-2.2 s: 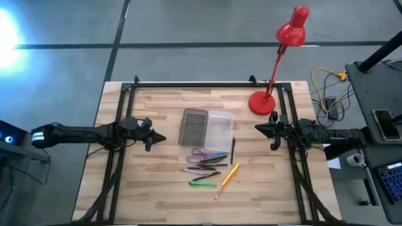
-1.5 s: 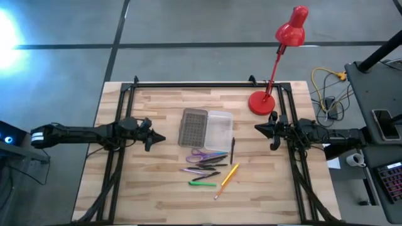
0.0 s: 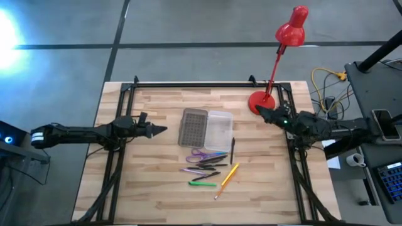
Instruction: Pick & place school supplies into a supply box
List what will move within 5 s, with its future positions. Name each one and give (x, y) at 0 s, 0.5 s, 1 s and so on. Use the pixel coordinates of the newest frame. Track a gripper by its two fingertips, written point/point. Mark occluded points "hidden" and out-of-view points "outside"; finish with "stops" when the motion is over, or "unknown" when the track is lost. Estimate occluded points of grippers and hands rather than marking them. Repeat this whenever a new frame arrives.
purple scissors: (205, 156) (205, 156) (205, 156) (205, 156) (205, 156) (205, 156) (205, 156) (205, 156) (205, 156) (205, 156) (207, 147)
robot's left gripper: (167, 129)/(167, 129) (172, 123)/(172, 125) (188, 126)/(189, 131) (190, 131)/(191, 136) (191, 132)/(192, 137) (191, 149)/(189, 154) (197, 154)/(196, 160) (197, 155)/(196, 161) (196, 153)/(196, 158) (195, 154)/(196, 158) (195, 157)/(195, 158)
robot's right gripper: (253, 106)/(253, 106) (247, 120)/(251, 120) (249, 134)/(254, 132) (248, 143)/(252, 140) (251, 151)/(256, 148) (252, 162)/(258, 159) (259, 158)/(264, 153) (258, 154)/(263, 149) stops

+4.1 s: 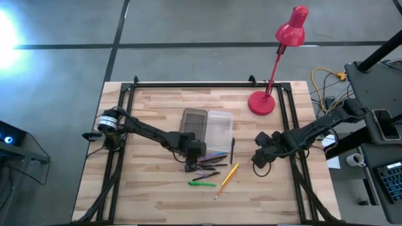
purple scissors: (205, 156) (205, 156) (208, 145) (211, 134) (214, 125) stops
robot's left gripper: (196, 153)/(196, 158) (195, 154)/(196, 157) (194, 157)/(194, 159) (209, 139)/(210, 139) (212, 131)/(213, 131) (218, 129)/(220, 130) (211, 135)/(213, 136) (213, 131)/(215, 133) (211, 133)/(213, 134) (215, 130)/(218, 132) (208, 132)/(212, 134)

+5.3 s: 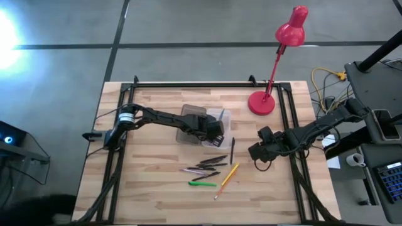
clear plastic supply box with gray lid: (203, 127) (203, 127) (203, 127) (204, 128) (206, 129) (207, 129) (207, 129) (206, 129) (203, 127) (199, 127) (195, 126)
purple scissors: (216, 128) (216, 129) (215, 130) (216, 132) (217, 133) (218, 134) (218, 134) (217, 133) (213, 132) (209, 132) (206, 132)
robot's left gripper: (208, 134)/(212, 136) (210, 134)/(214, 137) (211, 117)/(215, 118) (215, 116)/(219, 117) (225, 122)/(228, 124) (226, 129)/(229, 131) (220, 122)/(224, 125) (219, 126)/(225, 129) (212, 127)/(214, 129) (214, 128)/(216, 130) (211, 130)/(213, 131)

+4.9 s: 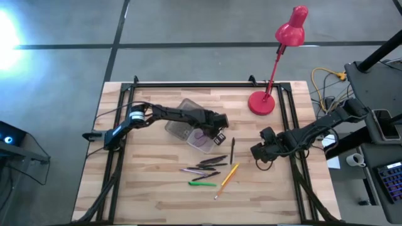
black pen: (232, 151) (232, 151) (232, 151) (232, 151) (233, 151) (227, 141) (209, 130) (198, 126) stops
robot's left gripper: (211, 131)/(213, 133) (209, 124)/(211, 126) (205, 124)/(209, 129) (188, 124)/(191, 129) (175, 122)/(177, 127) (172, 124)/(174, 129) (171, 125)/(173, 130) (169, 127)/(171, 132) (172, 152)/(171, 158) (183, 165)/(183, 171) (186, 169)/(185, 173)
robot's right gripper: (258, 147)/(264, 144) (257, 147)/(263, 145) (246, 156)/(251, 153) (232, 151)/(239, 151) (231, 149)/(236, 149) (225, 136)/(226, 136) (203, 121)/(204, 121) (198, 122)/(203, 125) (220, 144)/(225, 137) (231, 154)/(236, 146) (237, 157)/(242, 150)

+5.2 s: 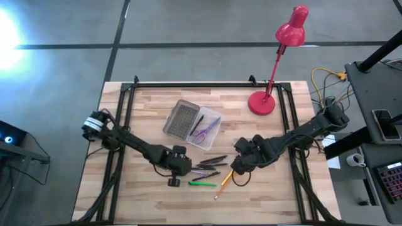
lavender pen: (194, 171) (180, 161) (193, 141) (201, 128) stops
orange pencil: (225, 186) (225, 186) (225, 186) (225, 186) (225, 186) (225, 186) (224, 186) (226, 177) (221, 156) (210, 132) (207, 135)
robot's left gripper: (184, 169)/(183, 170) (179, 164)/(179, 165) (197, 135)/(197, 135) (200, 129)/(202, 129) (203, 131)/(206, 132) (201, 141)/(203, 144) (186, 135)/(188, 137) (175, 130)/(177, 132) (178, 129)/(180, 131) (177, 129)/(180, 130) (183, 149)/(184, 152)
robot's right gripper: (237, 157)/(243, 150) (238, 153)/(245, 148) (238, 144)/(246, 141) (243, 161)/(246, 152) (244, 188)/(239, 179) (229, 199)/(223, 190) (224, 195)/(220, 188) (228, 187)/(228, 187) (221, 130)/(221, 130) (209, 126)/(209, 126) (201, 123)/(205, 124)

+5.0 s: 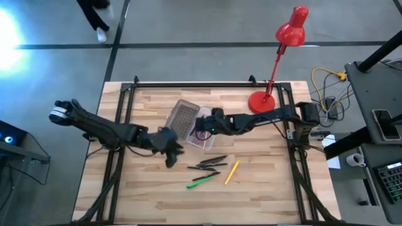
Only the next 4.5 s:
black pen: (202, 168) (202, 168) (202, 168) (199, 168) (198, 167) (197, 167) (197, 163) (199, 152) (202, 138) (204, 126)
robot's left gripper: (183, 149)/(184, 152) (191, 167)/(190, 171) (194, 168)/(193, 172) (191, 166)/(191, 166) (194, 165)/(194, 168) (192, 163)/(191, 167) (190, 171)/(190, 171) (205, 138)/(205, 138) (201, 127)/(203, 127) (202, 133)/(205, 134)
robot's right gripper: (201, 123)/(205, 124) (225, 141)/(229, 134) (236, 153)/(241, 147) (237, 153)/(242, 148) (238, 152)/(242, 147) (238, 152)/(243, 147) (238, 151)/(243, 147) (237, 142)/(242, 141) (231, 144)/(236, 142) (231, 142)/(236, 139)

